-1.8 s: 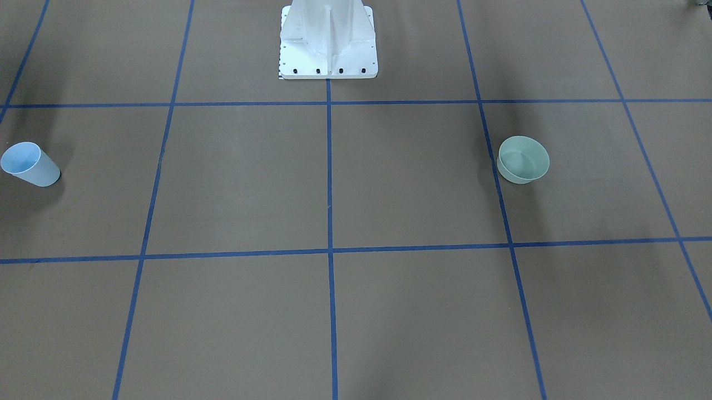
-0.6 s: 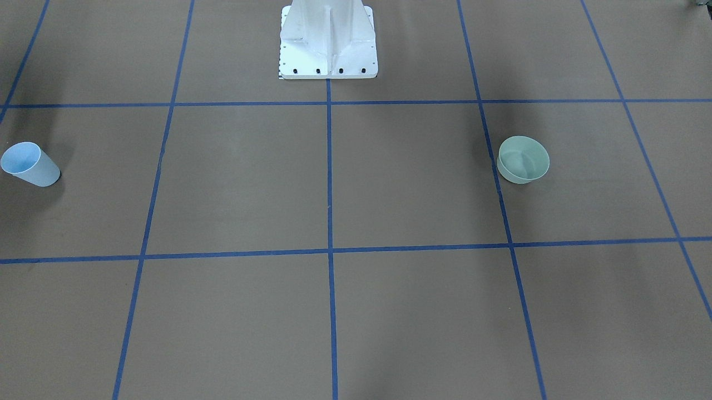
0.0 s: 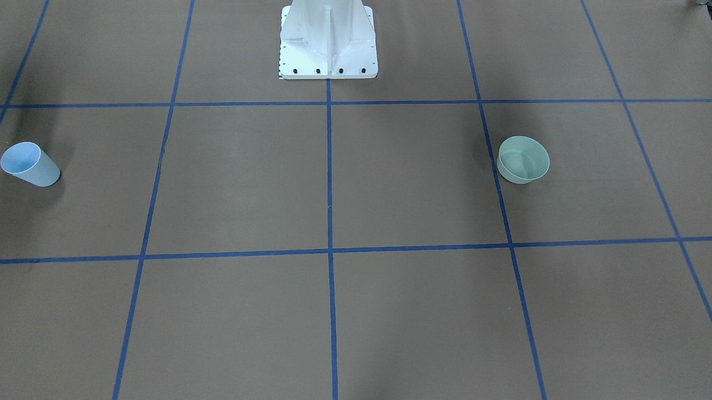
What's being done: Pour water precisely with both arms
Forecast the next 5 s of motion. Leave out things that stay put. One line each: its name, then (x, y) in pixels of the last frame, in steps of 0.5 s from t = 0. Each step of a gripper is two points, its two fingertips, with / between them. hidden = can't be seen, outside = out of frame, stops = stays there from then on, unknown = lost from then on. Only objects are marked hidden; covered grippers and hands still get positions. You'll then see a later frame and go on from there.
pale green bowl: (523, 159) (523, 159) (523, 159) (523, 159) (522, 159) (522, 159) (514, 158) (484, 162) (433, 179) (399, 184) (365, 190)
robot's left gripper: outside outside outside/(681, 150) (645, 164)/(608, 155) (588, 164)/(553, 158) (563, 164)/(532, 158) (536, 165)/(529, 163) (511, 165)/(510, 165) (450, 186)/(449, 186) (371, 201)/(370, 201) (362, 201)/(351, 200)

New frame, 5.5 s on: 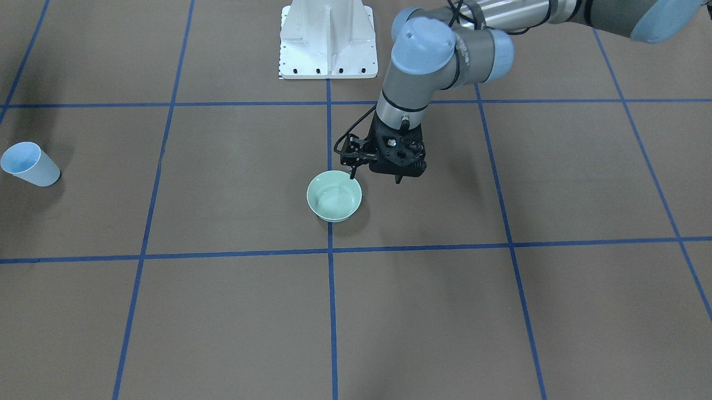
light blue cup: (31, 164) (31, 164) (31, 164) (31, 164) (31, 164) (31, 164) (31, 164) (28, 164) (25, 164) (19, 166) (10, 174)
robot's left gripper: (396, 181)/(356, 176) (514, 157)/(467, 147) (678, 166)/(624, 151) outside outside stops
robot's right gripper: outside outside outside (40, 134)/outside (48, 145)/(8, 126) (55, 145)/(23, 121) (59, 164)/(32, 139) (49, 172)/(23, 146) (43, 175)/(18, 150) (31, 181)/(7, 154) (21, 197)/(4, 176)

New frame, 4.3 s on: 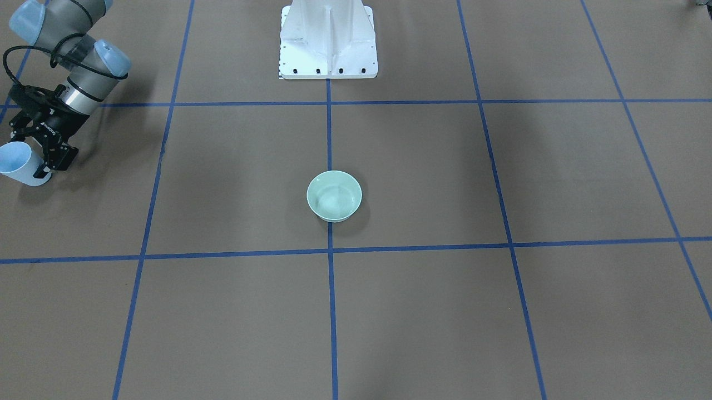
light blue cup: (22, 163) (13, 171) (5, 179) (48, 185) (92, 192) (139, 192) (199, 174) (260, 155) (283, 156) (291, 165) (300, 174)
robot's right gripper: (35, 178)/(10, 151) (26, 194)/(7, 171) (4, 203)/outside (16, 228)/outside (82, 227)/(51, 210) (167, 213)/(129, 212) (229, 177)/(195, 192) (281, 154)/(255, 176) (298, 162)/(273, 180) (298, 169)/(273, 187) (305, 173)/(281, 190)

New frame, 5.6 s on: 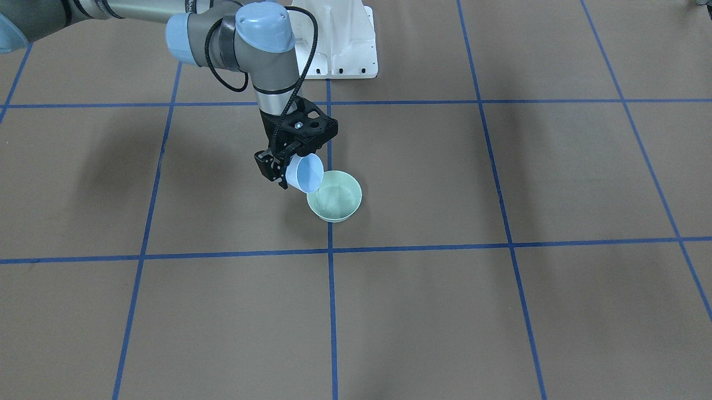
light blue cup: (305, 172) (305, 170) (305, 167) (308, 166) (313, 166) (304, 170) (253, 187) (195, 202) (121, 211) (50, 220) (47, 220)
robot's right gripper: (311, 170)/(288, 186) (310, 168)/(287, 185) (309, 166)/(286, 183) (311, 164)/(288, 181) (324, 166)/(299, 184) (332, 174)/(301, 191) (299, 199)/(263, 212) (221, 222)/(183, 227) (137, 231)/(103, 234) (79, 238)/(46, 239) (60, 237)/(25, 237)

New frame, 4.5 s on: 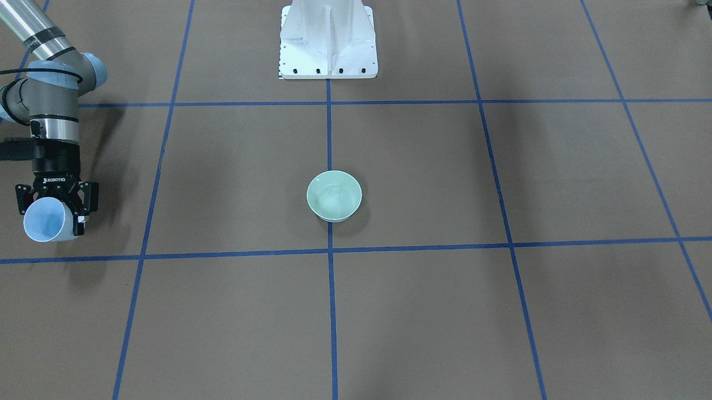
robot's left gripper: outside outside outside outside outside outside outside outside outside outside/(696, 173) (599, 190)/(558, 178)
robot's right gripper: (80, 238)/(47, 239) (60, 237)/(25, 237) (61, 236)/(23, 235) (65, 229)/(19, 230) (59, 227)/(12, 228) (52, 226)/(3, 227) (33, 231)/outside outside outside outside outside

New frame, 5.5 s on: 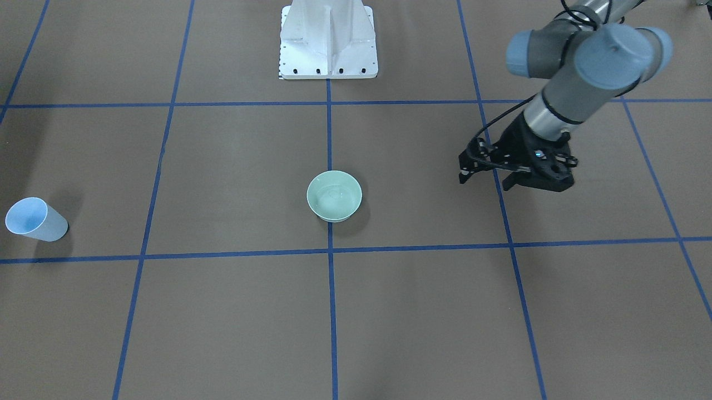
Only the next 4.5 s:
pale green bowl: (334, 196) (334, 196) (334, 196) (335, 194) (336, 192) (336, 189) (338, 187) (397, 179) (501, 166) (540, 164)
robot's left gripper: (504, 189)/(463, 181) (428, 199)/(388, 196) (398, 194)/(360, 194) (380, 186)/(347, 187) (373, 189)/(354, 190) (359, 188)/(358, 188) (364, 188)/(363, 188) (437, 182)/(436, 181) (530, 174)/(529, 174) (568, 169)/(567, 168)

